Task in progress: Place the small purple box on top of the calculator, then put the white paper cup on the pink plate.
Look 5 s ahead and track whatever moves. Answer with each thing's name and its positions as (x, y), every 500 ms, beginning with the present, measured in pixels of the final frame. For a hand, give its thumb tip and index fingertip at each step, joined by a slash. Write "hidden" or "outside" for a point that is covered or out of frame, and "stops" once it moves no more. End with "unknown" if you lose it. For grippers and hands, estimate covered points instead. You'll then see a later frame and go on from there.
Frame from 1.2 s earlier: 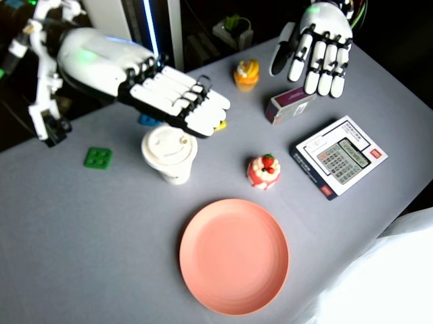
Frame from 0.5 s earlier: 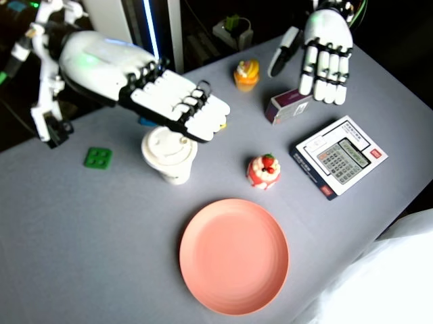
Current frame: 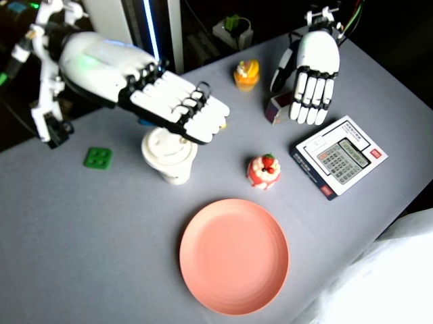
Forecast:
small purple box: (290, 105) (288, 102) (311, 94) (334, 111) (348, 132) (351, 137) stops
white paper cup: (170, 153) (170, 153) (170, 153) (170, 153) (170, 153) (170, 153) (170, 153) (170, 153) (169, 152) (191, 163) (219, 195)
left robot hand: (168, 107)/(227, 111) (169, 106)/(228, 109) (167, 108)/(227, 112) (166, 109)/(225, 114) (166, 111)/(225, 115) (165, 111)/(224, 115) (166, 121)/(219, 129) (165, 135)/(220, 154) (159, 141)/(207, 165) (178, 153)/(227, 181) (204, 182)/(260, 221)
right robot hand: (273, 90)/(294, 117) (280, 93)/(286, 122) (300, 88)/(314, 110) (321, 109)/(343, 123) (327, 128)/(364, 149) (319, 107)/(391, 123) (306, 72)/(388, 64) (304, 67)/(382, 54) (309, 71)/(379, 60) (310, 76)/(368, 70) (308, 80)/(359, 78)

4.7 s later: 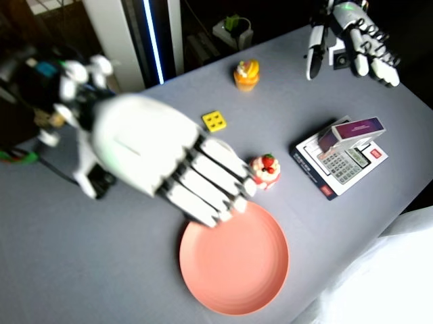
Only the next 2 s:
white paper cup: (206, 171) (228, 211) (231, 228) (236, 226) (236, 226)
left robot hand: (193, 161)/(246, 191) (211, 196)/(268, 242) (216, 211)/(281, 270) (233, 199)/(292, 260) (236, 176)/(298, 226)

